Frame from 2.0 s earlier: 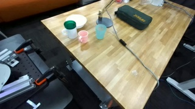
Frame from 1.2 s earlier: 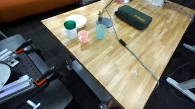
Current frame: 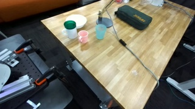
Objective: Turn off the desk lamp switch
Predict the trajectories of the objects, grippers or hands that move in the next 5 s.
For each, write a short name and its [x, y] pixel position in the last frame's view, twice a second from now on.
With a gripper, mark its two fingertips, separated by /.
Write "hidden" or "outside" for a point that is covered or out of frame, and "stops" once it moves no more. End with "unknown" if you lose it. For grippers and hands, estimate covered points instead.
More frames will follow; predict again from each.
black two-finger robot gripper: outside [101, 0]/[116, 4] [102, 0]/[117, 5] [105, 4]/[120, 10] [110, 8]/[125, 16] [117, 14]/[133, 22] [118, 15]/[134, 22] [119, 17]/[135, 24] [122, 23]/[136, 30] [122, 24]/[135, 31] [122, 26]/[135, 33]

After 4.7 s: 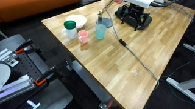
black two-finger robot gripper: [122, 24]/[135, 31] [123, 28]/[135, 35] [126, 33]/[132, 36] [128, 36]/[130, 38] [128, 38]/[129, 38] [127, 38]/[128, 39] [125, 40]/[126, 41] [123, 41]/[125, 42] [123, 42]/[124, 43] stops

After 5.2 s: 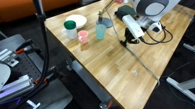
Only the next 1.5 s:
black two-finger robot gripper: [124, 43]/[124, 44] [124, 44]/[124, 45] [124, 44]/[125, 45] [126, 39]/[127, 40]

